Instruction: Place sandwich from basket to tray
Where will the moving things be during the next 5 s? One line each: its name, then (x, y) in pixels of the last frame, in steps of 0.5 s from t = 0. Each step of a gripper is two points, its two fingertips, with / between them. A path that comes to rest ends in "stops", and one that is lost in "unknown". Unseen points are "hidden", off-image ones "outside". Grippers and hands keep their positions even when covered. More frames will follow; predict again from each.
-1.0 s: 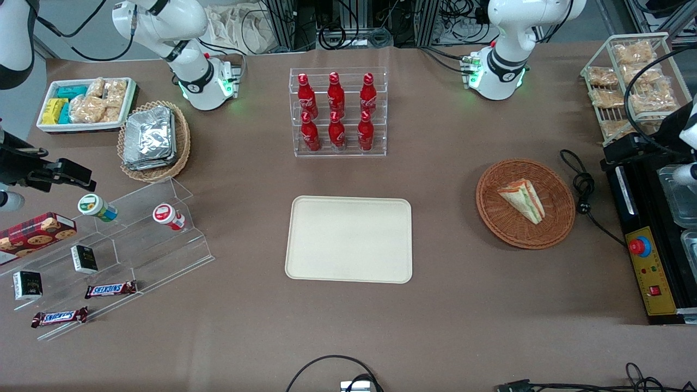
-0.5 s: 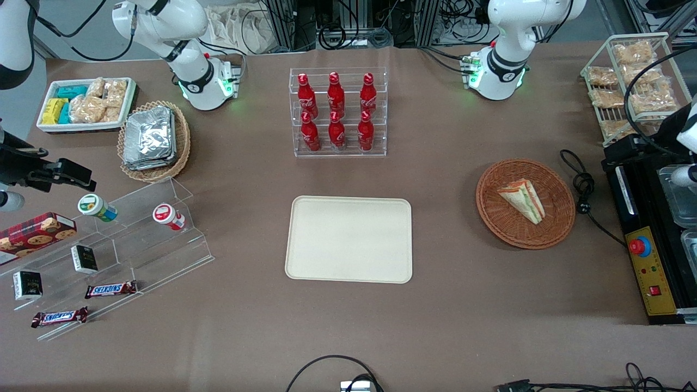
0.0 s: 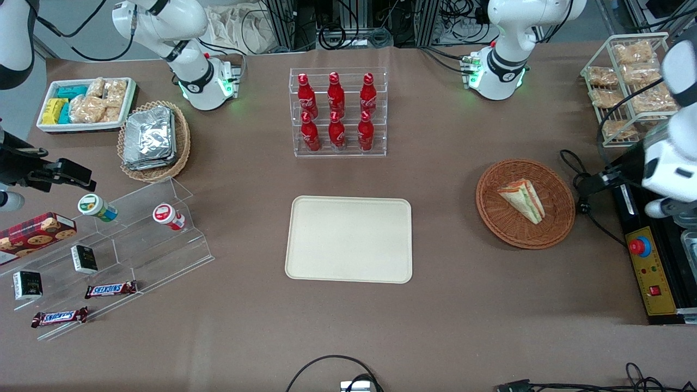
wrapped triangular sandwich: (524, 200) (524, 200) (524, 200) (524, 200) (526, 200) (531, 200) (535, 199) (528, 203) (507, 209) (465, 215) (417, 229)
gripper: (582, 192)/(619, 179) (539, 204)/(566, 187) (527, 202)/(547, 183) (522, 197)/(540, 178) (518, 202)/(534, 183) (516, 203)/(528, 189) (528, 196)/(532, 193) (536, 190)/(540, 187) (508, 193)/(513, 192) (461, 200)/(467, 201) (414, 214)/(420, 215)

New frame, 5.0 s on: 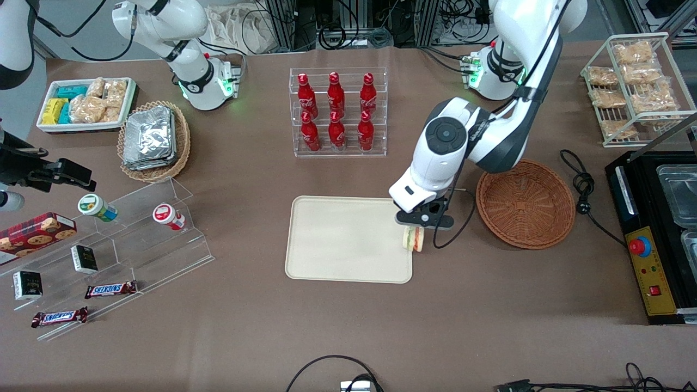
wrapped triangular sandwich: (413, 230) (394, 236) (382, 235) stops
gripper: (413, 215)/(419, 216) (393, 223)/(398, 224) (384, 225)/(389, 226) (381, 225)/(390, 226) (368, 225)/(396, 227) (389, 243)/(421, 239) (442, 262)/(475, 252) (502, 265)/(540, 254) (554, 250)/(596, 241) (602, 221)/(650, 216) (620, 171)/(671, 168)

